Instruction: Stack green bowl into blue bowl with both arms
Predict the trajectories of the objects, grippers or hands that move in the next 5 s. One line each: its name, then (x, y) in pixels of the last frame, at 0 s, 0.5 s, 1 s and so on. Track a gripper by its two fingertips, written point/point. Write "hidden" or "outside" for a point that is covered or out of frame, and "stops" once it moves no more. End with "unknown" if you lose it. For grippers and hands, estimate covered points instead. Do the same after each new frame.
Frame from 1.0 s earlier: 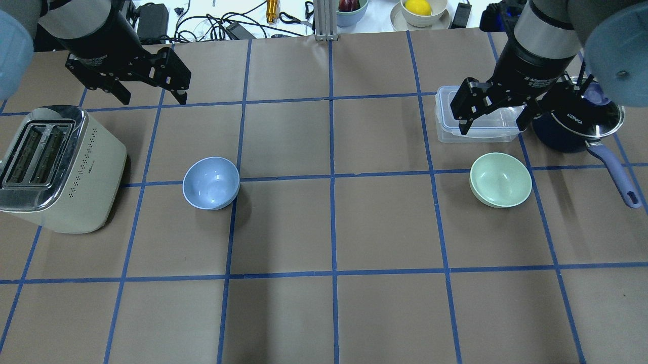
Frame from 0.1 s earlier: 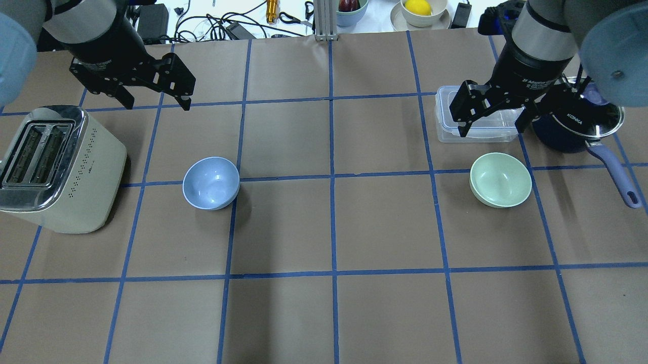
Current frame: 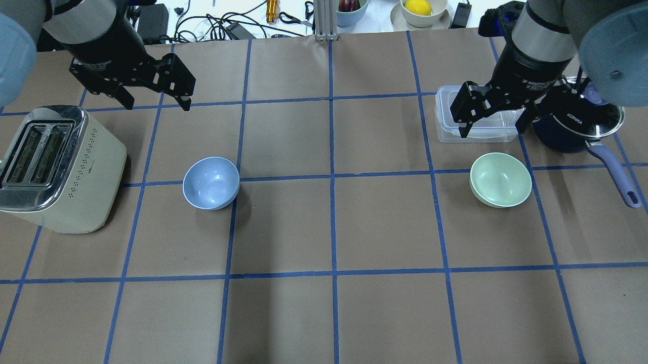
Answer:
blue bowl: (211, 183) (211, 183) (211, 183) (211, 183) (211, 183) (226, 180) (289, 170) hidden hidden (340, 178) (338, 180)
green bowl: (500, 180) (500, 180) (500, 180) (500, 180) (500, 180) (501, 180) (507, 177) (512, 161) (511, 160) (488, 154) (425, 152)
robot's left gripper: (134, 107)/(187, 108) (151, 132)/(199, 131) (196, 161)/(235, 160) (219, 184)/(253, 186) (230, 189)/(241, 190) (255, 182)/(258, 182) (317, 169)/(319, 169) (348, 181)/(351, 181) (346, 177)/(357, 176) (290, 136)/(330, 137) (214, 110)/(259, 111)
robot's right gripper: (466, 134)/(517, 131) (524, 128)/(573, 125) (529, 152)/(569, 148) (511, 180)/(546, 175) (509, 189)/(536, 184) (520, 191)/(523, 190) (526, 177)/(528, 176) (532, 162)/(534, 162) (530, 162)/(532, 162) (511, 157)/(513, 157) (446, 155)/(448, 155)

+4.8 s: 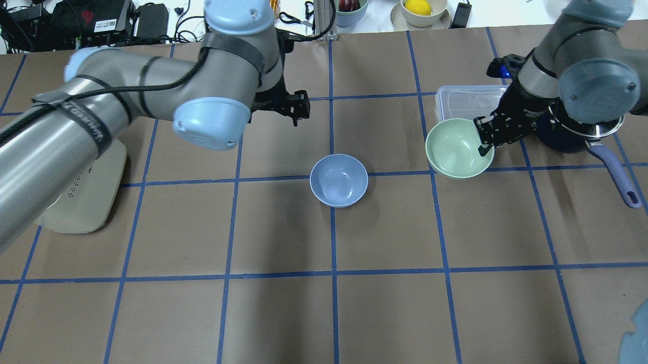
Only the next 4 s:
green bowl: (460, 148) (380, 158) (354, 165) (336, 171) stops
robot's left gripper: (252, 120)/(295, 122) (180, 107)/(228, 107) (153, 118)/(205, 120) (133, 117)/(185, 116) (122, 126)/(177, 126) (113, 135)/(170, 136) (114, 126)/(171, 125) (116, 110)/(172, 109) (120, 108)/(174, 107)
robot's right gripper: (481, 153)/(483, 153) (405, 163)/(407, 163) (372, 173)/(374, 173) (357, 174)/(360, 175) (359, 149)/(388, 151) (425, 126)/(469, 127) (457, 121)/(509, 121) (460, 122)/(514, 121) (463, 122)/(519, 121)

